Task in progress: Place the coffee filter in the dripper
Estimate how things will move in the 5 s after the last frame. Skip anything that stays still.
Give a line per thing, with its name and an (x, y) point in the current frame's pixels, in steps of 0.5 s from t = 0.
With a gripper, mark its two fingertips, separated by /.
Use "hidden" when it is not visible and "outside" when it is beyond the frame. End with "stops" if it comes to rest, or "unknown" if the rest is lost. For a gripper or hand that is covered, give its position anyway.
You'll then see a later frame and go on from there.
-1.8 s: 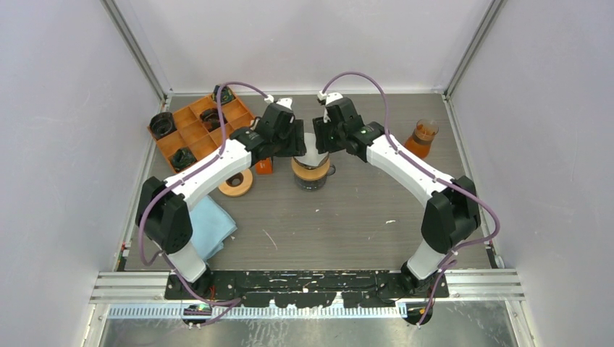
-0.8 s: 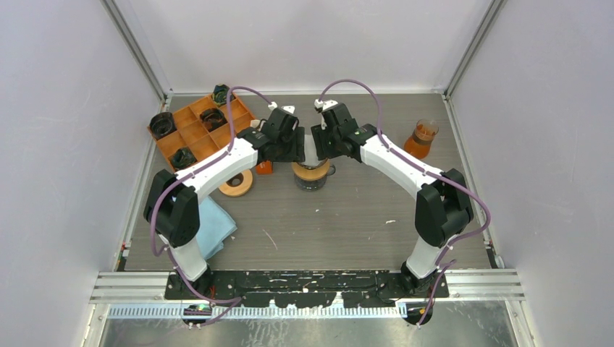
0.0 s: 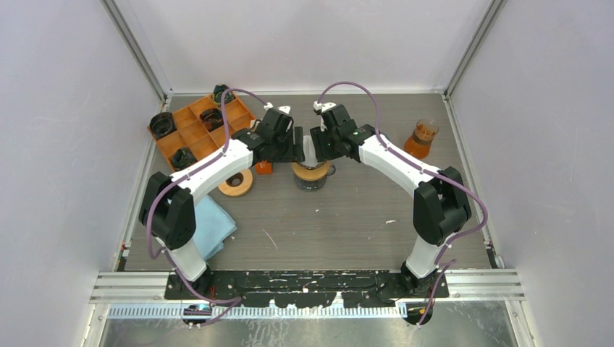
robot's left gripper: (285, 159)/(303, 158) (283, 155)/(304, 153) (284, 146)/(305, 145) (284, 149)/(304, 147) (284, 150)/(304, 148) (284, 150)/(304, 148) (285, 150)/(304, 149) (284, 150)/(305, 148) (283, 145)/(305, 143) (280, 149)/(303, 147) (280, 152)/(302, 150)
robot's right gripper: (318, 156)/(331, 152) (316, 156)/(330, 152) (316, 152)/(330, 148) (318, 149)/(333, 145) (318, 151)/(332, 147) (318, 153)/(332, 149) (316, 148)/(333, 143) (316, 144)/(335, 139) (318, 145)/(337, 139) (321, 151)/(340, 146) (321, 154)/(341, 149)

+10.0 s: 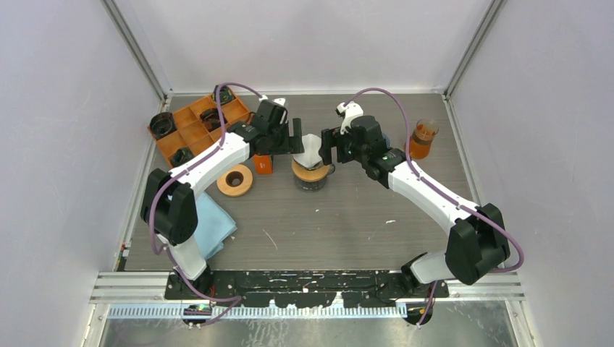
amber glass carafe: (421, 139) (421, 139) (421, 139) (421, 139) (421, 139) (421, 139) (421, 139) (420, 140) (411, 149) (390, 168) (355, 189)
robot's left gripper: (279, 151)/(302, 149) (280, 151)/(303, 149) (281, 147)/(304, 145) (274, 141)/(299, 140) (234, 148)/(264, 148) (197, 161)/(231, 163) (186, 164)/(221, 165) stops
robot's right gripper: (321, 152)/(344, 145) (321, 151)/(345, 144) (322, 149)/(345, 142) (334, 140)/(360, 135) (377, 127)/(406, 129) (420, 112)/(445, 120) (430, 123)/(448, 131) (433, 132)/(437, 134) (431, 143)/(433, 144) (411, 157)/(413, 158) (370, 179)/(372, 179)

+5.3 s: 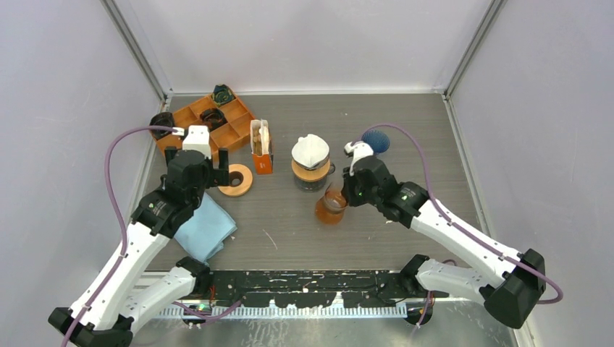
amber glass carafe: (331, 205) (318, 220) (312, 221) stops
wooden ring holder: (234, 179) (234, 179) (234, 179) (234, 179) (234, 179) (234, 179) (234, 179) (234, 178) (237, 177) (255, 189) (280, 196)
robot's left gripper: (188, 164)/(222, 165) (188, 164)/(222, 165) (188, 165)/(222, 165) (195, 166)/(228, 164) (202, 173)/(231, 166) (207, 187)/(231, 174) (215, 191)/(230, 182) (219, 188)/(228, 182) (220, 185)/(230, 180) (237, 192)/(248, 189) (260, 193)/(271, 194)
robot's right gripper: (343, 192)/(345, 192) (322, 211)/(324, 210) (316, 208)/(319, 206) (312, 203)/(324, 195) (320, 198)/(344, 185) (332, 195)/(359, 183) (333, 193)/(361, 182) (333, 194)/(361, 182) (335, 191)/(363, 180) (343, 184)/(373, 176) (358, 176)/(390, 174)

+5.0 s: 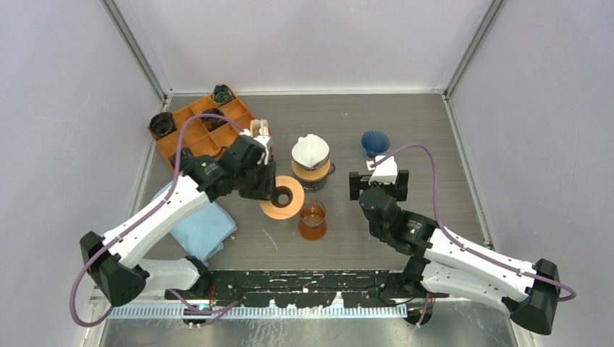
wooden ring holder: (282, 197) (307, 205) (314, 208) stops
robot's left gripper: (264, 195)/(276, 196) (292, 199)/(304, 202) (298, 203)/(309, 207) (295, 202)/(308, 207) (291, 201)/(311, 208) (279, 185)/(305, 193) (243, 180)/(273, 182) (227, 186)/(257, 184) (227, 191)/(256, 188) (229, 191)/(258, 188) (239, 193)/(266, 188)
robot's right gripper: (359, 176)/(392, 175) (367, 176)/(400, 178) (368, 177)/(400, 179) (368, 177)/(400, 179) (368, 177)/(400, 179) (377, 161)/(408, 166) (387, 144)/(412, 154) (387, 142)/(404, 152) (381, 145)/(388, 150) (382, 146)/(383, 147) (386, 144)/(387, 144)

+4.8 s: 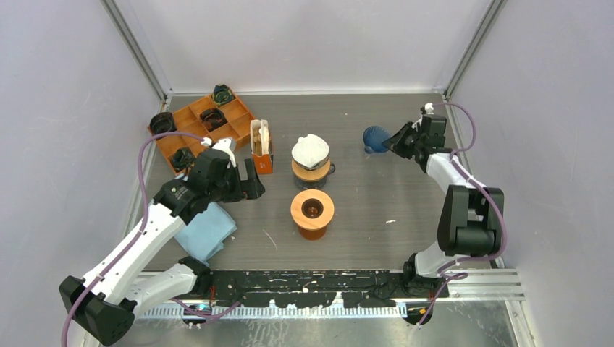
blue ribbed cone dripper: (376, 140) (368, 151) (343, 167) (329, 181) (316, 195) (312, 199) stops
robot's left gripper: (235, 192)/(263, 188) (245, 193)/(271, 188) (254, 197)/(278, 191) (258, 197)/(281, 189) (263, 196)/(283, 188) (272, 199)/(290, 193) (284, 198)/(298, 194) (294, 200)/(300, 199) (297, 203)/(301, 203) stops
robot's right gripper: (385, 144)/(386, 145) (377, 154)/(378, 155) (353, 166)/(354, 166) (338, 177)/(339, 177) (323, 190)/(325, 189) (323, 193)/(324, 192) (321, 195)/(323, 195) stops

